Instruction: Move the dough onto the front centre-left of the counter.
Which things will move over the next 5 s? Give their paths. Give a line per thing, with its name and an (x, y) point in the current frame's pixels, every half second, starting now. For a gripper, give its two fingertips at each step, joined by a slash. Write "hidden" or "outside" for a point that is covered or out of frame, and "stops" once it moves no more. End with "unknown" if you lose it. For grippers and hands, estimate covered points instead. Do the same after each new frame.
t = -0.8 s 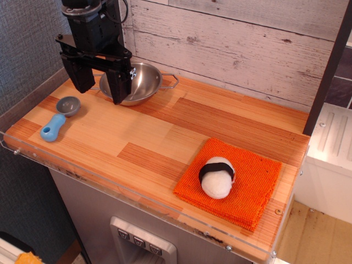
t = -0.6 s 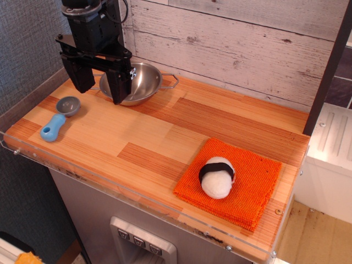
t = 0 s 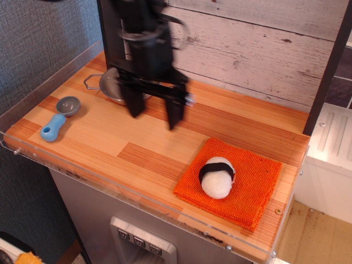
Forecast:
white dough with black band: (217, 178) (217, 178) (217, 178) (218, 179) (168, 112) (107, 87) (106, 118) (112, 136) (115, 143) (117, 149) (117, 149)
orange cloth: (230, 183) (230, 183) (231, 183) (236, 186) (236, 189) stops
black robot gripper: (137, 116)/(173, 128) (178, 128)/(216, 149) (194, 158)/(231, 184) (201, 184)/(232, 206) (150, 120)/(185, 136) (92, 99)/(123, 111) (93, 129)/(119, 142) (95, 126)/(121, 141) (89, 102)/(117, 118) (84, 83)/(114, 100) (84, 83)/(114, 100)

